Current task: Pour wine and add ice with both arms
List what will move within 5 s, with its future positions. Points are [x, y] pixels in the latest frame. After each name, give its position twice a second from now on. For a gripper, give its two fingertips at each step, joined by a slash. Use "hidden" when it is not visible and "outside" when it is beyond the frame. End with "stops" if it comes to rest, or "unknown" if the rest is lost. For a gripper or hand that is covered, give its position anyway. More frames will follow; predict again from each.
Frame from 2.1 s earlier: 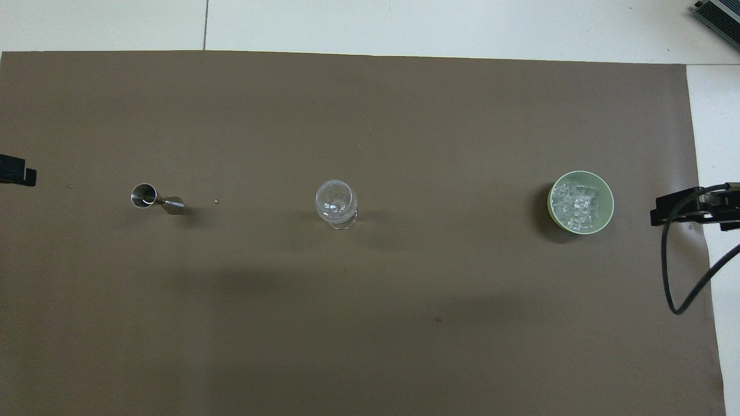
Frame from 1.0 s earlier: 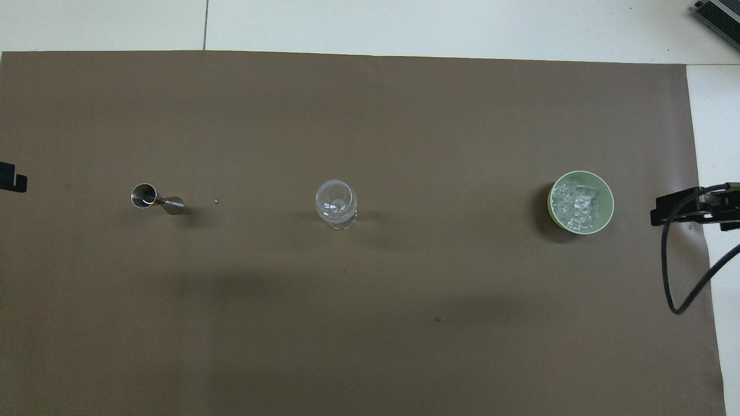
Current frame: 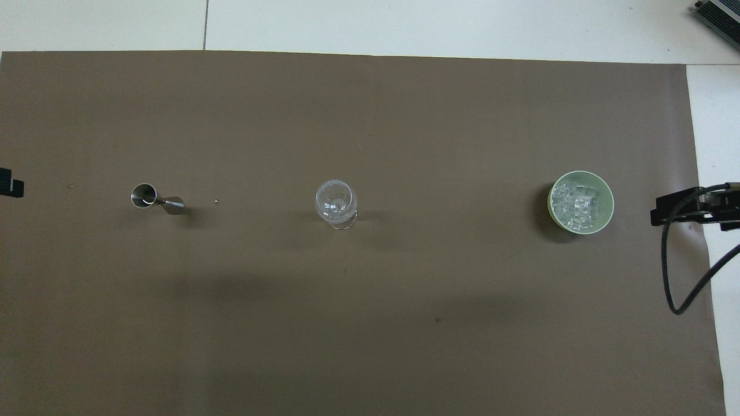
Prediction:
robot's right gripper: [722, 222]/[656, 218] [722, 222]/[656, 218] [722, 222]/[656, 218] [725, 205]/[658, 200] stops

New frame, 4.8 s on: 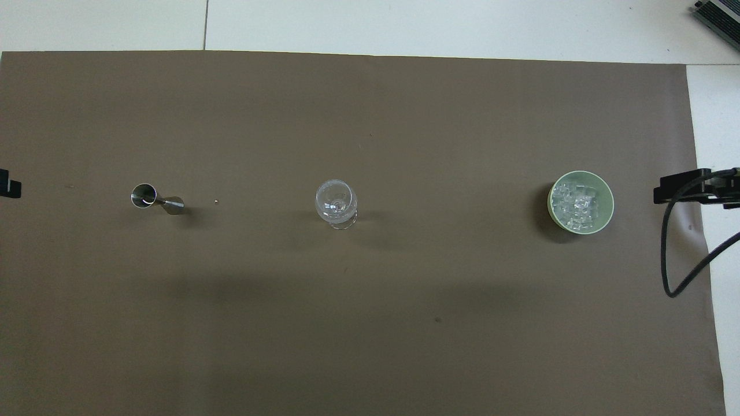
robot's left gripper: [13, 189]/outside [13, 189]/outside [13, 189]/outside [13, 189]/outside [13, 189]/outside [13, 189]/outside [32, 197]/outside [72, 184]/[34, 215] [86, 145]/[83, 196] [80, 160]/[89, 206] [98, 189]/[115, 229]

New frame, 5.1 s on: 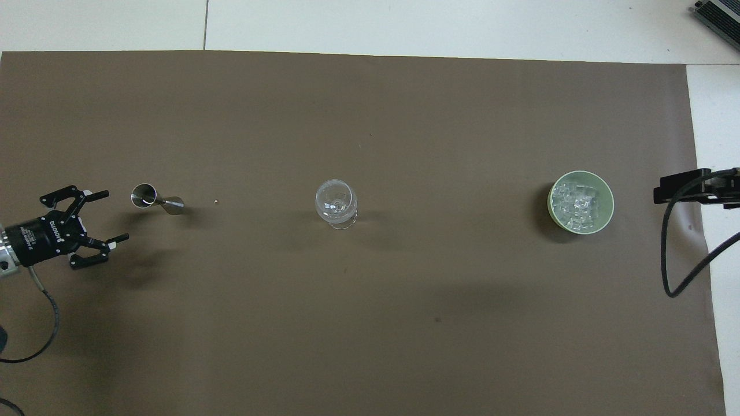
steel jigger: [157, 200] [157, 200] [157, 200] [157, 200] [157, 200] [157, 200] [157, 200] [151, 195] [136, 179] [136, 171] [180, 161]
robot's left gripper: [105, 193]/[124, 232] [127, 200]/[151, 234] [143, 190]/[172, 218] [139, 190]/[170, 214] [145, 188]/[177, 211] [145, 188]/[175, 209] [149, 188]/[171, 203] [156, 189]/[166, 196] [139, 174]/[148, 179] [141, 153]/[151, 160] [182, 152]/[191, 160]

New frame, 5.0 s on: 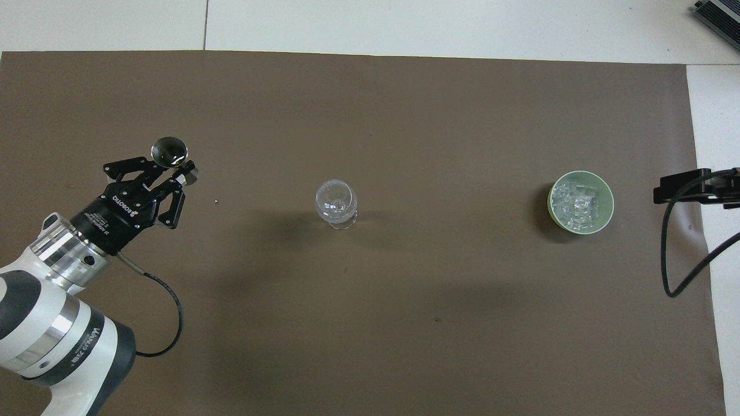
steel jigger: [176, 161] [221, 165] [249, 170] [292, 182] [301, 184] [296, 184] [291, 185] [291, 185] [298, 184] stops
robot's left gripper: [175, 150]/[184, 158] [226, 157]/[236, 166] [279, 165]/[287, 175] [291, 168]/[298, 178] [296, 169]/[301, 179] [292, 169]/[295, 178] [291, 170]/[293, 179] [292, 171]/[291, 180] [300, 170]/[298, 179] stops

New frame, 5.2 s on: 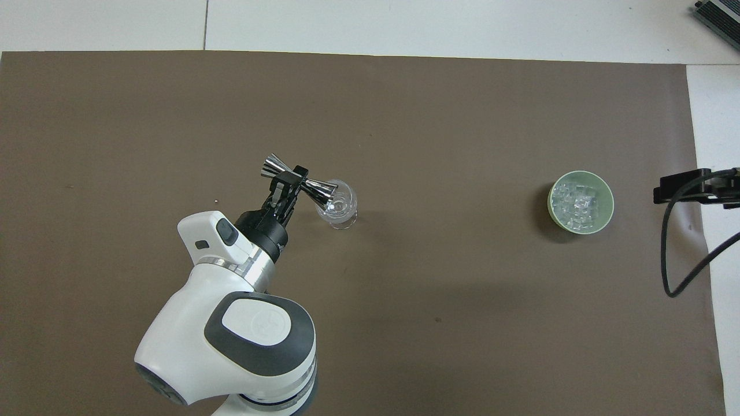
steel jigger: [299, 181] [286, 163] [246, 148] [186, 142] [146, 149] [131, 148] [136, 142] [139, 142] [142, 147] [140, 151] [136, 155]
robot's left gripper: [301, 165]/[301, 174] [279, 148]/[283, 158] [234, 136]/[241, 145] [183, 137]/[193, 145] [143, 144]/[152, 149] [127, 144]/[136, 147] [141, 136]/[149, 139] [144, 137]/[152, 140] [145, 143]/[153, 146] [140, 148]/[148, 151] [134, 160]/[151, 166]
robot's right gripper: [725, 200]/[659, 196] [725, 200]/[659, 196] [725, 200]/[659, 196] [718, 195]/[653, 194] [682, 192]/[625, 195] [660, 178]/[608, 186] [635, 179]/[589, 190] [611, 188]/[569, 198] [598, 197]/[567, 205] [596, 201]/[574, 206] [591, 203]/[580, 205]

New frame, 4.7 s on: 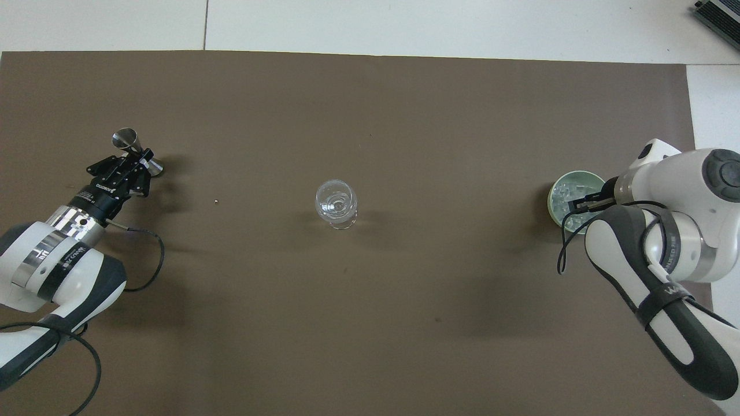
robot's left gripper: [138, 151]/[148, 155] [128, 160]/[153, 168] [108, 168]/[147, 180] [81, 167]/[127, 188] [40, 143]/[89, 174] [2, 109]/[55, 146] [1, 102]/[43, 145] outside/[10, 125] outside outside [41, 76]/[13, 106]
robot's right gripper: [595, 202]/[576, 206] [591, 203]/[581, 205] [603, 188]/[593, 189] [585, 179]/[573, 179] [515, 186]/[503, 184] [431, 199]/[418, 195] [389, 203]/[377, 199] [356, 208]/[344, 204] [348, 193]/[336, 189] [338, 193]/[326, 190] [338, 195]/[327, 192]

